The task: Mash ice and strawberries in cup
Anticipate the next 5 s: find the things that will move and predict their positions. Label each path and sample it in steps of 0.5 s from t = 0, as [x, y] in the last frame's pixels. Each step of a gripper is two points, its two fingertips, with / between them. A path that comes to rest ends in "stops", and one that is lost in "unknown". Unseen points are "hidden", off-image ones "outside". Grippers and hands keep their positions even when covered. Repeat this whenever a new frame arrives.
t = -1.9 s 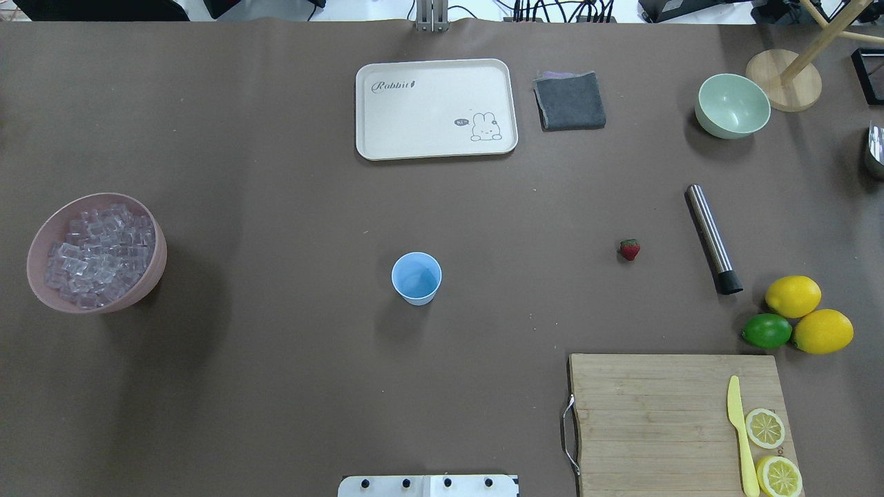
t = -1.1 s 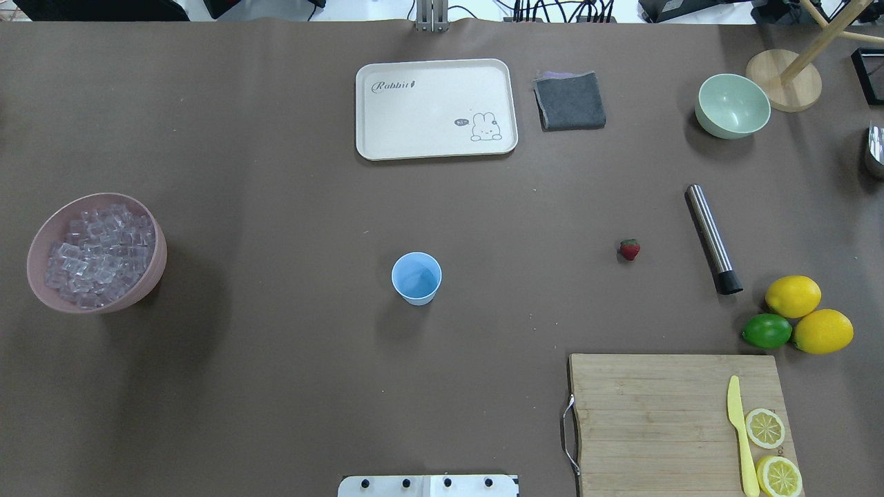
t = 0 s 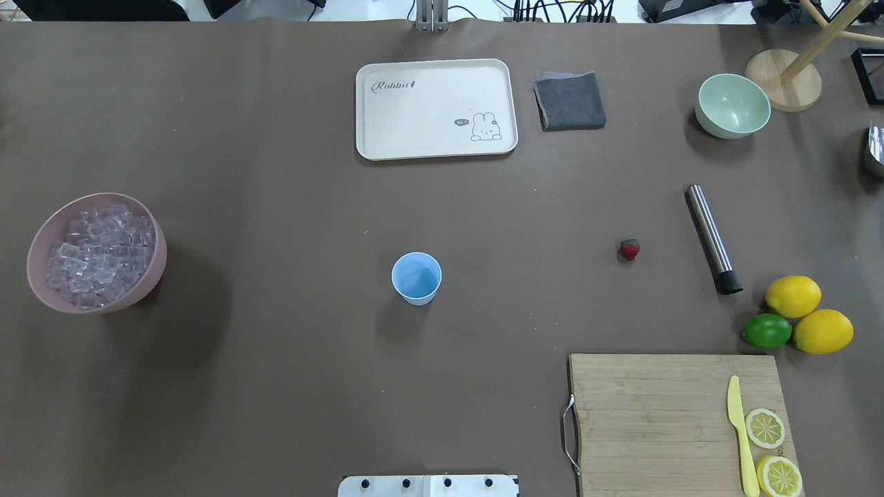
robot's left gripper: outside outside outside outside/[6, 191] [24, 228]/[81, 206] [65, 255]/[118, 230] [84, 276]/[134, 251] [85, 285]/[132, 256] [91, 286]/[133, 254] [92, 283]/[125, 257] [98, 276]/[114, 264]

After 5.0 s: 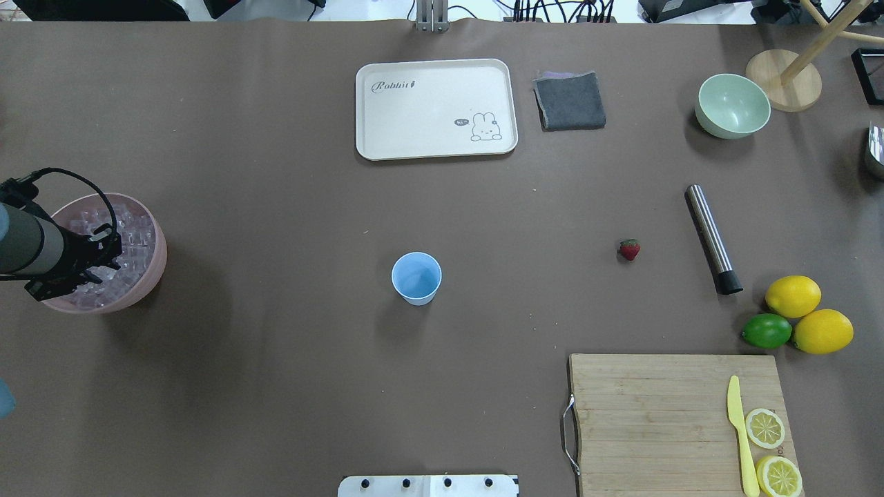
clear ice cube: [105, 273] [118, 247] [265, 222] [369, 257] [407, 269] [413, 287] stops
robot's left gripper: [98, 276]/[113, 264] [107, 252]/[123, 240] [257, 220]/[274, 208] [359, 258]/[376, 250] [394, 272]/[411, 265] [391, 273]/[432, 258] [315, 242]/[372, 236] [169, 217]/[226, 238] [82, 220]/[131, 251] [50, 220]/[93, 249] [47, 236]/[89, 257]

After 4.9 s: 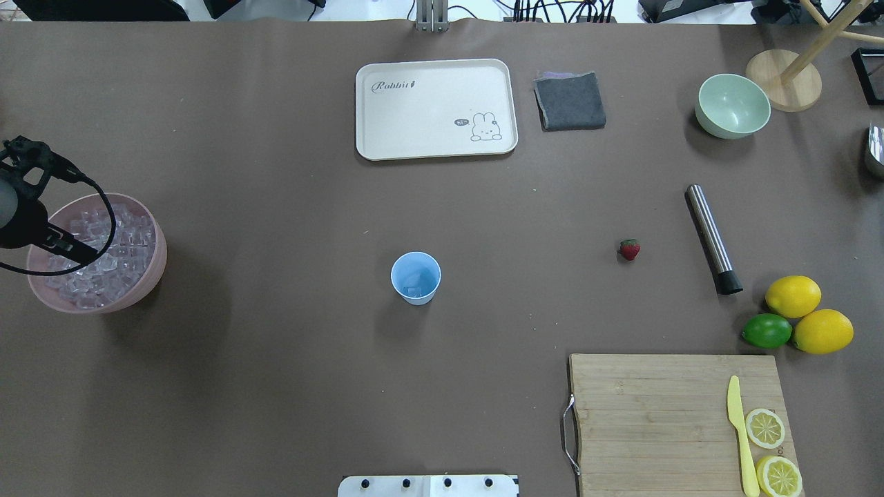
clear ice cube: [82, 266] [82, 266] [82, 266] [82, 266] [82, 266] [82, 265] [95, 254] [184, 240] [310, 240] [375, 258] [413, 272]
robot's left gripper: [47, 233]/[90, 256] [48, 243]/[89, 260] [52, 251]/[93, 265] [56, 258]/[92, 268] [60, 262]/[89, 270] [69, 264]/[84, 268] [72, 258]/[87, 263] [171, 226]/[187, 229] [335, 245]/[351, 246] [398, 261]/[414, 261] [395, 267]/[426, 268]

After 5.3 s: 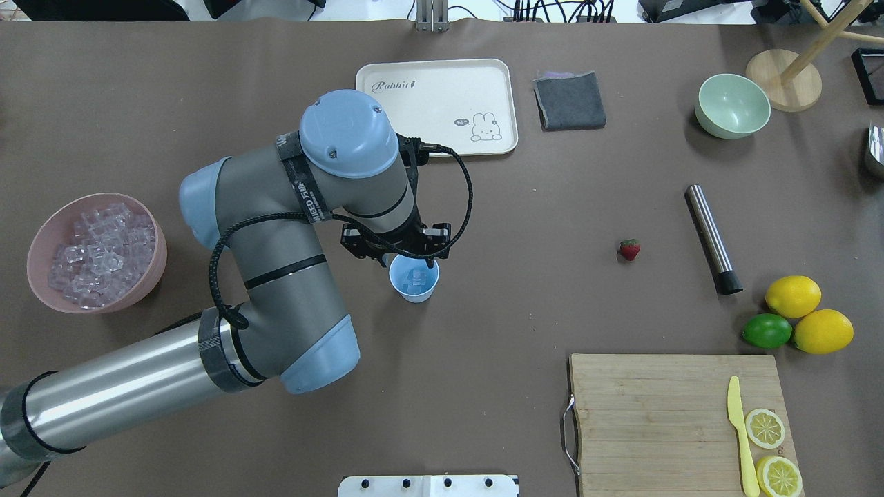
robot's left gripper: [385, 260]/[426, 262] [279, 215]/[320, 221] [140, 212]/[186, 212] [110, 235]/[153, 216] [84, 253]/[119, 229] [80, 260]/[112, 234] [91, 271]/[121, 245] [98, 276]/[124, 254] [103, 275]/[124, 258] [100, 275]/[122, 260] [99, 274]/[117, 261]

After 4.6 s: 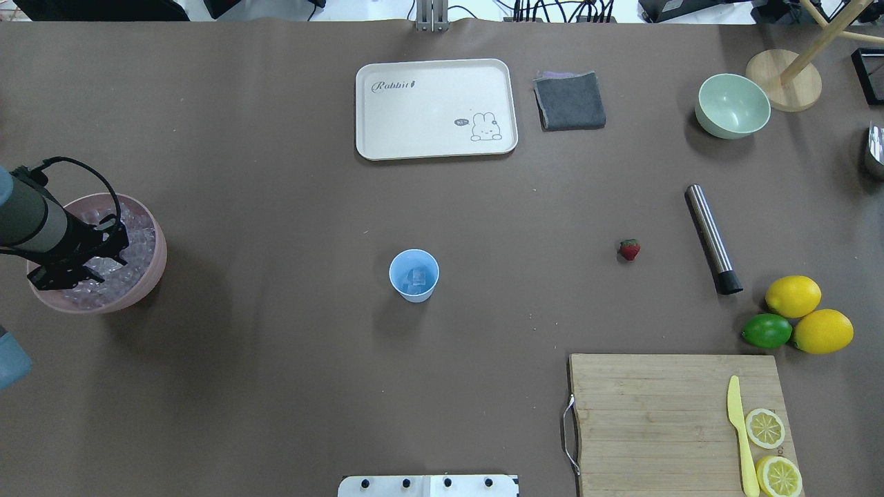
clear ice cube: [106, 262] [106, 262] [106, 262] [106, 262] [106, 262] [105, 263] [104, 264] [104, 262] [112, 258] [187, 225] [261, 243]
robot's left gripper: [99, 276]/[121, 260] [103, 271]/[115, 262] [106, 259]/[106, 259] [89, 265]/[116, 247] [89, 269]/[117, 249] [89, 271]/[117, 252] [95, 273]/[119, 256] [101, 269]/[115, 260] [105, 266]/[118, 257] [188, 234]/[201, 225] [323, 246]/[336, 239]

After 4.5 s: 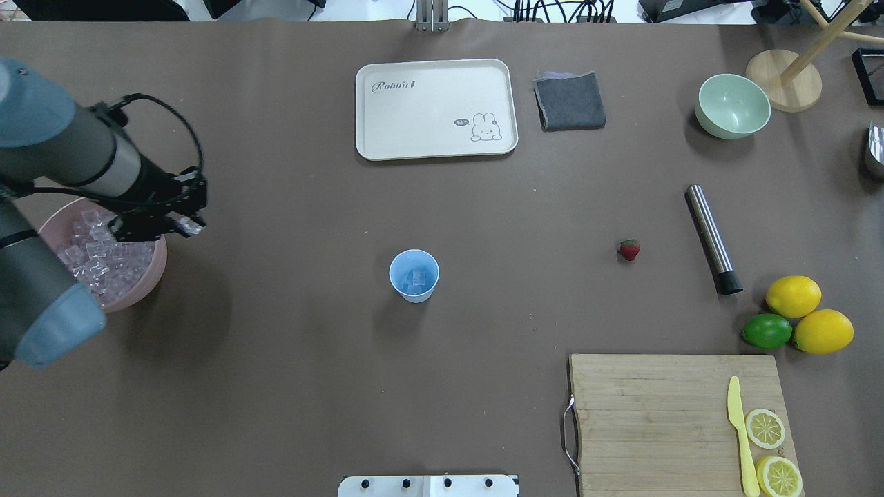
clear ice cube: [186, 225] [260, 243] [334, 261] [407, 279] stops
robot's left gripper: [187, 234]/[200, 225] [322, 245]/[335, 238] [391, 265]/[404, 260] [393, 276]/[426, 262] [341, 238]/[398, 223] [217, 192]/[274, 193] [90, 160]/[147, 169] [18, 135]/[79, 145] outside/[61, 138] stops
robot's right gripper: outside outside outside outside outside [853, 164]/outside [709, 172]/[760, 167] [629, 212]/[673, 205] [614, 242]/[653, 234] [612, 252]/[648, 244] [610, 254]/[641, 247]

